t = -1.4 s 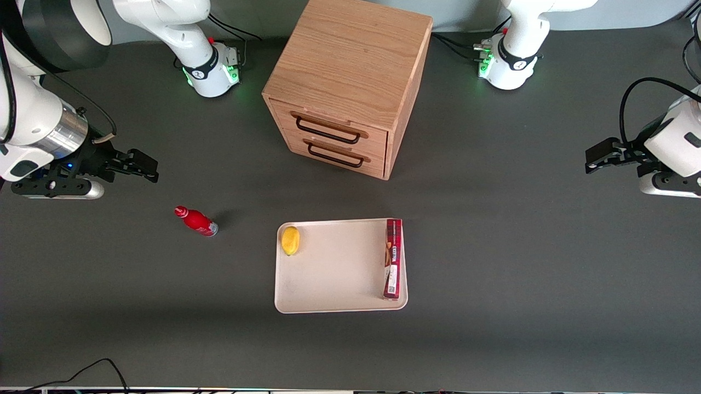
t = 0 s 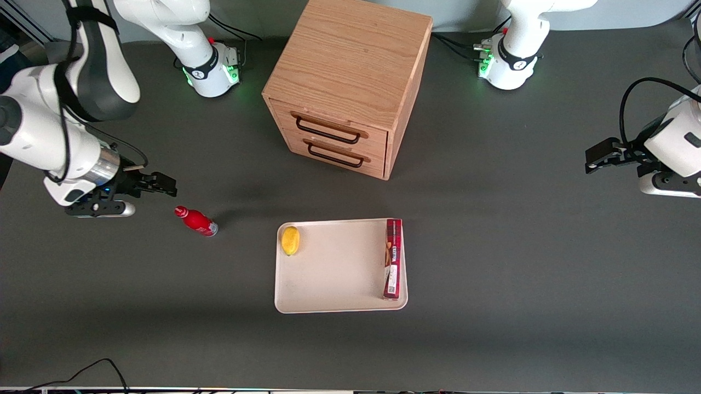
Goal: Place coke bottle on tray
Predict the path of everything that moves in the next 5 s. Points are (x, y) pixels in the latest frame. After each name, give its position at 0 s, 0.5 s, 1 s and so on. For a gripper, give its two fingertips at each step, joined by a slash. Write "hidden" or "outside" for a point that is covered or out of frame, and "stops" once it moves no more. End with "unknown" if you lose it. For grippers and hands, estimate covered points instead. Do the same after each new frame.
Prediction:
red coke bottle: (197, 222) (197, 222) (197, 222) (198, 222) (187, 209) (159, 175) (138, 160) (181, 189) (224, 225) (260, 258) (291, 288)
gripper: (141, 194)/(174, 193) (162, 203)/(193, 201) (168, 211)/(198, 209) (179, 213)/(192, 212) (177, 207)/(187, 207) (138, 165)/(150, 164) (105, 139)/(118, 138) (146, 175)/(160, 176) (231, 235)/(243, 238) (265, 276)/(276, 280) (280, 279)/(291, 282)

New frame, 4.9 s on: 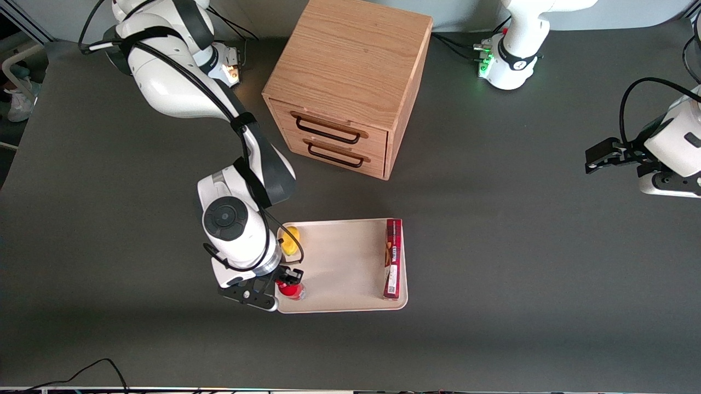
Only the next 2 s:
gripper: (279, 279)/(290, 282) (279, 279)/(295, 283) (257, 265)/(290, 275) (166, 208)/(204, 214) (99, 157)/(138, 158)

